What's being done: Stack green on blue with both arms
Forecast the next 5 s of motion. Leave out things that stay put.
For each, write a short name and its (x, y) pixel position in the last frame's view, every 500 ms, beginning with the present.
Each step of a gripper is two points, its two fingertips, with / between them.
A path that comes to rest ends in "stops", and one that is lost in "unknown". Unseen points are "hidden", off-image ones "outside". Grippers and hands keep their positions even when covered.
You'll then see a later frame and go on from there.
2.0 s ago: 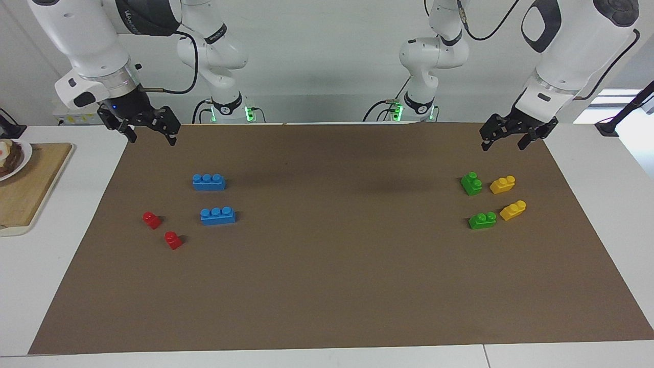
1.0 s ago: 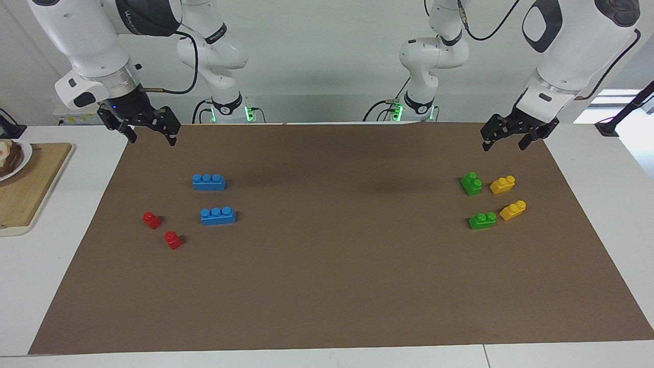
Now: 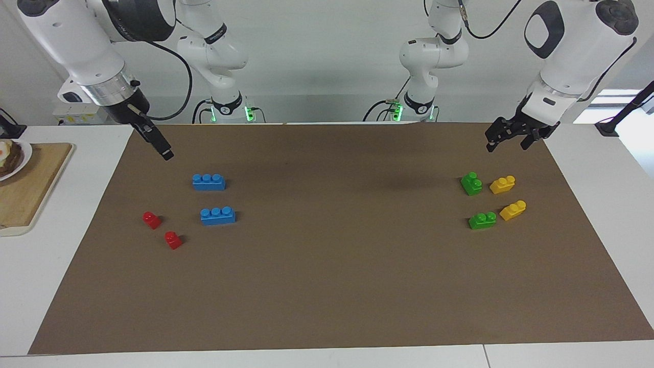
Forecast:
blue brick: (218, 216) (218, 216) (218, 216) (218, 216) (218, 216) (218, 216) (218, 216) (218, 216) (218, 215) (256, 211) (303, 203)
robot's left gripper: (490, 150)/(521, 148) (486, 152)/(515, 150) (479, 156)/(506, 153) (471, 163)/(496, 160) (467, 172)/(490, 168) (466, 179)/(489, 174) (466, 182)/(489, 176) (464, 185)/(487, 180) stops
robot's right gripper: (160, 139)/(172, 160) (175, 164)/(176, 189) (189, 186)/(185, 213) (196, 193)/(192, 220) (199, 199)/(195, 225) (204, 200)/(201, 225) (208, 203)/(206, 228) (213, 207)/(211, 227) (215, 214)/(215, 223) (239, 212)/(238, 222) (304, 201)/(305, 211)

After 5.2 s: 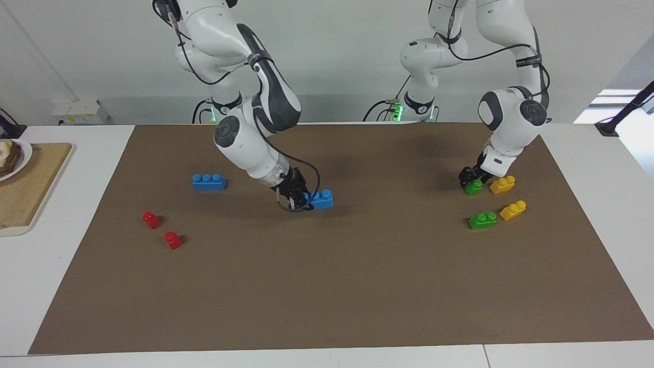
blue brick: (318, 200) (324, 202) (330, 203) stops
green brick: (471, 184) (473, 184) (475, 185) (473, 185) (457, 185) (423, 187) (372, 190) (349, 195) (338, 196) stops
robot's left gripper: (464, 186)/(482, 182) (463, 186)/(479, 182) (468, 186)/(476, 184) (469, 189)/(476, 184) (442, 192)/(444, 185) (403, 193)/(400, 184) (372, 198)/(369, 189) (347, 203)/(344, 194) (338, 203)/(335, 195) stops
robot's right gripper: (319, 198)/(319, 208) (335, 200)/(336, 209) (332, 203)/(332, 211) stops

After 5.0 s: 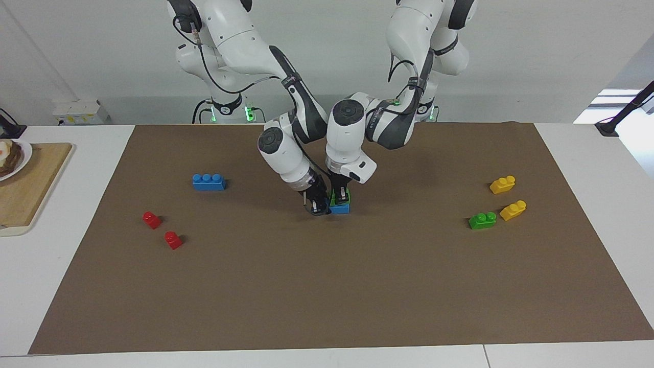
robot's left gripper: (338, 204)/(336, 195) (338, 206)/(337, 197) (337, 205)/(337, 197) (358, 210)/(354, 186) (393, 197)/(390, 172) (472, 178)/(474, 153) (484, 157)/(503, 140) (484, 151)/(508, 139) (482, 151)/(510, 144) (474, 154)/(503, 149) (476, 150)/(506, 146)
robot's right gripper: (329, 205)/(329, 213) (329, 205)/(329, 213) (328, 205)/(328, 214) (320, 203)/(318, 225) (308, 206)/(305, 229) (253, 203)/(255, 228) (172, 191)/(199, 201) (153, 151)/(188, 155) (143, 145)/(177, 151) stops

